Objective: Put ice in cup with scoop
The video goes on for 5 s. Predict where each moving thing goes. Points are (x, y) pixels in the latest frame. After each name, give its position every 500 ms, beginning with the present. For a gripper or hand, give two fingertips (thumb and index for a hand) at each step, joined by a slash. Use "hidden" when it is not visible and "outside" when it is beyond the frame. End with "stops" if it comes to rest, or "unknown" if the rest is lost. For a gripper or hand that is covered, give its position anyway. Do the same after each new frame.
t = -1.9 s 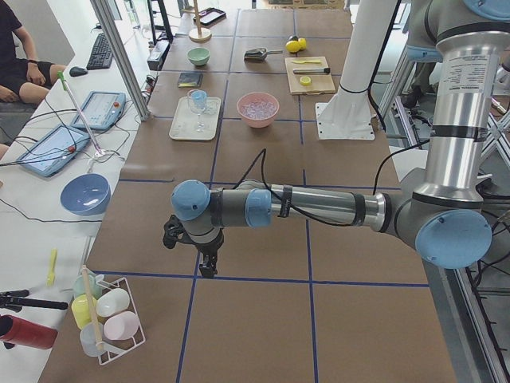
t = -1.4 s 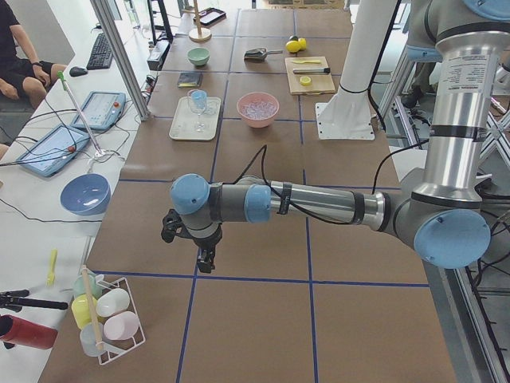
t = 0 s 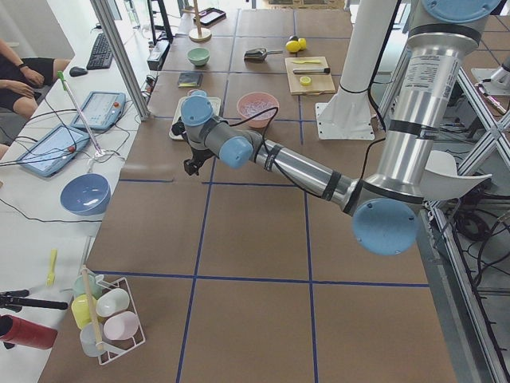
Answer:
metal ice scoop: (258, 54) (258, 54) (258, 54) (258, 54) (258, 54) (258, 54) (258, 54) (258, 53) (255, 51) (248, 47) (241, 43)
robot's left gripper: (198, 172)/(217, 158) (224, 140)/(244, 131) (237, 136)/(257, 133) (242, 133)/(261, 132) (242, 132)/(261, 131) (242, 131)/(261, 131) (241, 132)/(261, 132) (241, 132)/(261, 131) stops
robot's right gripper: outside (243, 12)/(244, 7) (246, 20)/(247, 15) (256, 32)/(258, 27) (266, 48)/(268, 40) (270, 54)/(272, 45) (272, 56)/(273, 48) (273, 55)/(274, 52) (271, 52)/(272, 50) (261, 43)/(261, 41) (255, 41)/(255, 40)

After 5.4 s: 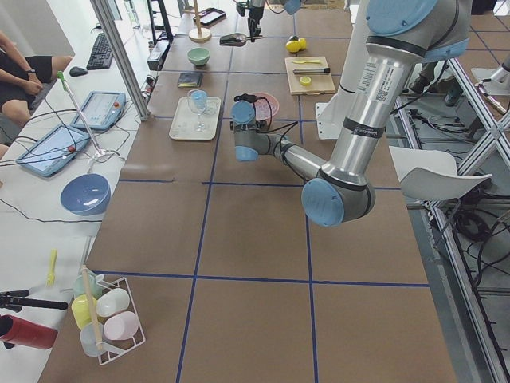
metal ice scoop: (236, 39) (237, 42) (239, 44) (246, 46) (254, 48) (257, 55) (258, 63) (256, 69) (256, 76) (256, 82) (256, 88)
human hand on the left: (38, 87)/(39, 93) (40, 90)/(41, 95) (43, 92)/(43, 98) (42, 95)/(41, 101) (41, 98)/(39, 105) (38, 103)/(33, 112) (36, 108)/(29, 118) stops
human hand on the right: (33, 83)/(40, 88) (36, 86)/(43, 91) (39, 89)/(46, 94) (47, 84)/(52, 88) (56, 75)/(60, 79) (61, 69)/(61, 74) (64, 64)/(61, 70) stops
robot's right gripper: (253, 40)/(252, 39) (249, 37)/(247, 35) (249, 35)/(246, 33) (254, 29)/(251, 28) (262, 28)/(258, 27) (265, 33)/(261, 32) (265, 42)/(261, 40) (263, 47)/(259, 46) (261, 54)/(256, 53) stops

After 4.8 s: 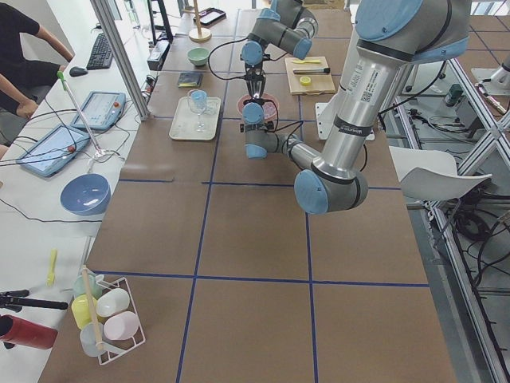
metal ice scoop: (256, 87) (257, 91) (258, 95) (259, 98) (259, 99) (259, 98) (258, 97) (257, 94) (256, 90) stops
robot's right gripper: (259, 56)/(255, 56) (258, 57)/(254, 57) (260, 59)/(256, 60) (261, 62)/(257, 62) (261, 63)/(257, 64) (260, 68)/(256, 68) (260, 73)/(256, 73) (261, 76)/(257, 76) (260, 76)/(256, 76) (258, 81)/(254, 81) (257, 82)/(253, 82)

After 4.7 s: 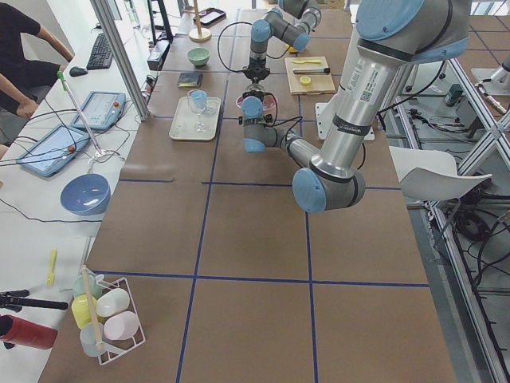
metal ice scoop: (255, 90) (253, 89) (252, 88) (245, 82) (234, 71) (223, 61) (215, 57) (211, 63) (206, 68) (206, 73) (208, 73)
robot's left gripper: (247, 123)/(265, 122) (246, 123)/(265, 122) (245, 125)/(264, 123) (246, 127)/(264, 125) (238, 133)/(256, 131) (211, 152)/(231, 148) (189, 168)/(210, 158) (181, 177)/(201, 163) (178, 188)/(198, 173) stops
robot's right gripper: (258, 82)/(254, 81) (257, 83)/(253, 82) (256, 84)/(252, 83) (254, 82)/(250, 82) (248, 75)/(244, 74) (236, 59)/(232, 58) (229, 52)/(226, 50) (229, 54)/(226, 52) (225, 61)/(223, 59) stops

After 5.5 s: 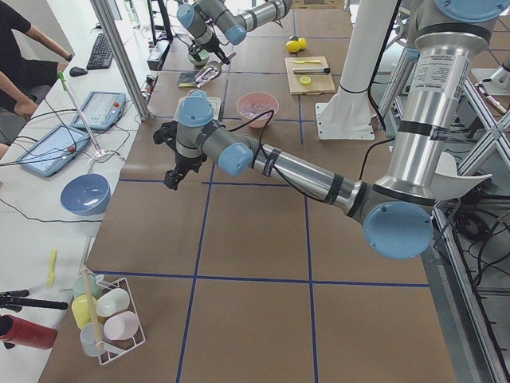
metal ice scoop: (210, 73) (210, 72) (211, 72) (211, 71) (213, 63) (215, 55) (218, 46) (229, 37) (239, 28) (246, 37) (253, 45)
robot's right gripper: (229, 62)/(227, 59) (230, 60)/(229, 58) (232, 59)/(230, 56) (231, 59)/(230, 56) (232, 58)/(230, 56) (235, 54)/(233, 52) (237, 36)/(235, 34) (247, 24)/(245, 22) (256, 27)/(256, 25) (266, 39)/(266, 36) (274, 48)/(274, 46)

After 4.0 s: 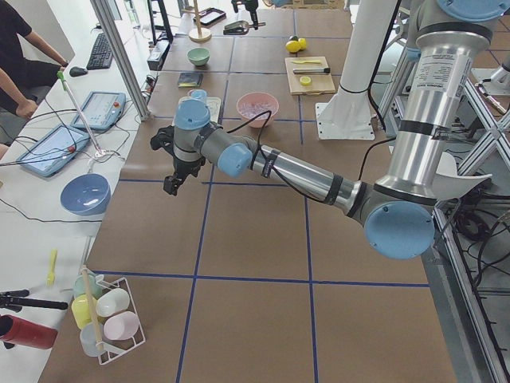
metal ice scoop: (239, 28) (246, 37) (253, 45) (259, 52) stops
robot's left gripper: (174, 193)/(193, 176) (174, 193)/(193, 176) (173, 192)/(193, 176) (173, 192)/(193, 176) (173, 193)/(192, 176) (173, 194)/(192, 177) (180, 209)/(197, 191) (192, 244)/(206, 221) (200, 278)/(213, 252) (205, 278)/(217, 250) (206, 278)/(217, 250)
robot's right gripper: (256, 27)/(256, 25) (266, 39)/(266, 36) (274, 48)/(274, 46) (276, 51)/(276, 49) (275, 53)/(275, 50) (273, 54)/(272, 45) (253, 42)/(252, 34) (243, 26)/(242, 18) (244, 14)/(243, 7) (246, 9)/(244, 3) (249, 6)/(250, 1)

